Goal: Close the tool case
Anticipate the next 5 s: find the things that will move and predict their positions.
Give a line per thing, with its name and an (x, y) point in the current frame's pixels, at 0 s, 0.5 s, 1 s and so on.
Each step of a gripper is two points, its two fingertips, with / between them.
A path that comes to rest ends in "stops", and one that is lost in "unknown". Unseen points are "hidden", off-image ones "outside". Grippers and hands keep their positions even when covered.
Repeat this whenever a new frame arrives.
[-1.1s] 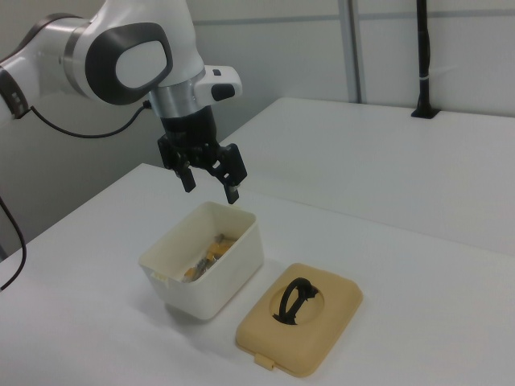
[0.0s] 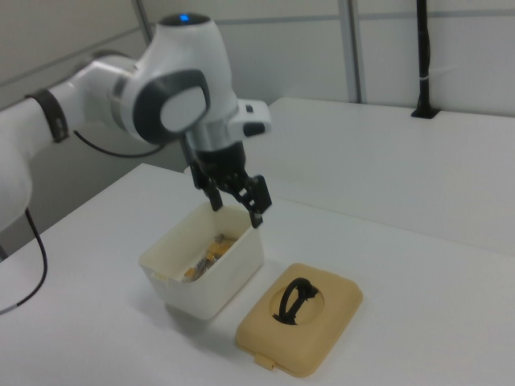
tan lid with black handle: (300, 317) (300, 317) (300, 317) (300, 317) (300, 317) (301, 315) (304, 310) (307, 305) (294, 283) (266, 258) (235, 241)
gripper: (258, 225)/(222, 210) (277, 254)/(242, 238) (294, 277)/(260, 261) (308, 290)/(274, 277) (312, 296)/(280, 285) (298, 296)/(278, 289) (288, 293)/(285, 292) (300, 293)/(296, 292) (285, 260)/(282, 258) (260, 229)/(257, 228) (228, 216)/(224, 215)

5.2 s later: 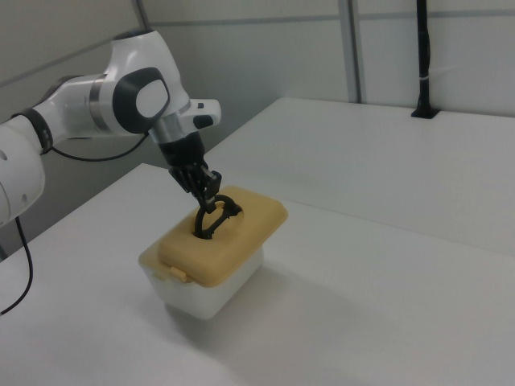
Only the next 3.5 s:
tan lid with black handle: (222, 233) (209, 237) (200, 240) (196, 241) (193, 242) stops
gripper: (213, 211)/(210, 210) (199, 213)/(196, 212) (193, 218)/(190, 217) (184, 221)/(181, 220) (183, 221)/(177, 219) (191, 221)/(172, 214) (194, 212)/(170, 206) (211, 199)/(180, 191)

